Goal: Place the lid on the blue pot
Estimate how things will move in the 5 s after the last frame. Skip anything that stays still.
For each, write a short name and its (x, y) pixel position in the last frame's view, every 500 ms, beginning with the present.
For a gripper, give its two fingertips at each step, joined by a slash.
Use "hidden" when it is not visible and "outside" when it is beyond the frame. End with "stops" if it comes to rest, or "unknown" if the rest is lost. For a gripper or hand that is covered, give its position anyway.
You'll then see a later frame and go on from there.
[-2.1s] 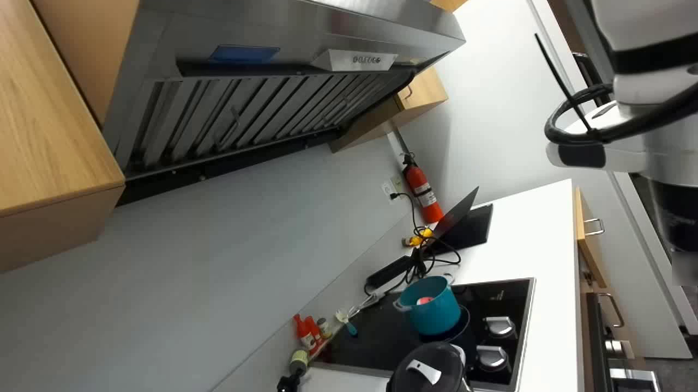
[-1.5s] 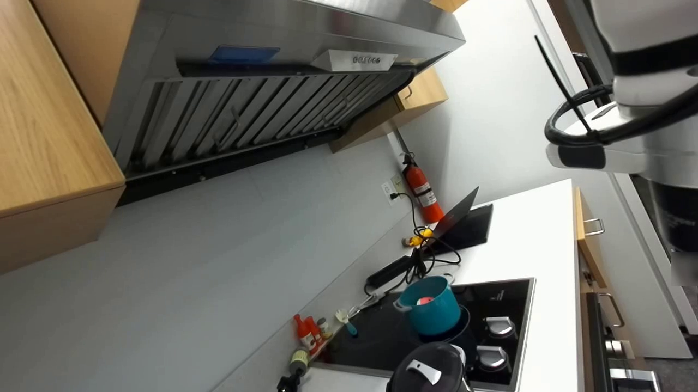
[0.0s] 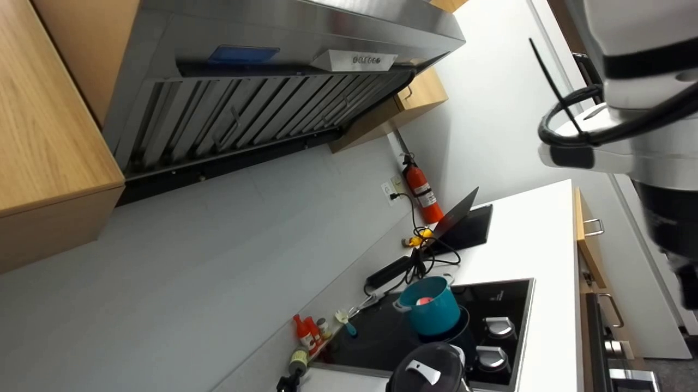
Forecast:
gripper: (697, 305)/outside (504, 295)/(502, 370) (506, 299)/(505, 376) (506, 299)/(505, 376) (506, 299)/(505, 376) (507, 299)/(504, 372) (485, 301)/(470, 364) (459, 312)/(436, 372) (441, 325)/(415, 384) (433, 332)/(404, 386) (436, 351)/outside

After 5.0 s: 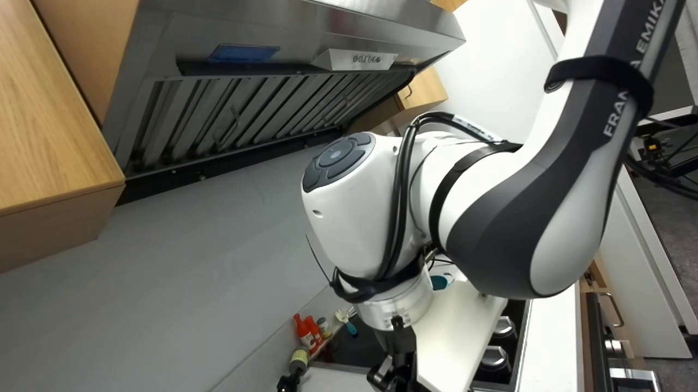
glass pot lid: (428, 372) (428, 372) (422, 362) (416, 351) (425, 327) (437, 298) (445, 276) stops
gripper: (436, 351)/outside (423, 362)/(414, 377) (420, 365)/(416, 373) (407, 342)/(402, 350) (421, 312)/(415, 319) (439, 283)/(434, 289) (443, 266)/(437, 271) stops

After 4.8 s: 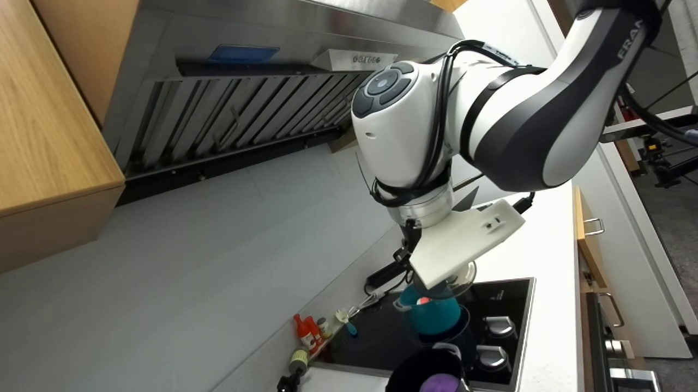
glass pot lid: (444, 275) (440, 269) (432, 274) (424, 274) (421, 278) (419, 282) (420, 288) stops
gripper: (443, 266)/(437, 269) (439, 259)/(433, 262) (433, 266)/(427, 269) (426, 260)/(421, 262) (418, 263)/(412, 265) (415, 269)/(410, 272) (416, 276)/(411, 279) (418, 278)/(412, 280) (418, 277)/(413, 279) (424, 275)/(405, 282) (429, 271)/(393, 285)

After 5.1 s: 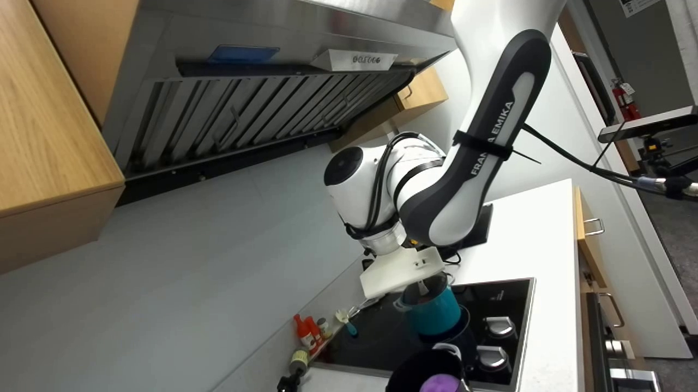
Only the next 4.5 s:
gripper: (428, 271)/(392, 285) (422, 265)/(385, 279) (427, 269)/(388, 287) (448, 279)/(408, 306) (480, 266)/(440, 298) (522, 239)/(477, 274) (548, 220)/(501, 258) (559, 210)/(512, 250) stops

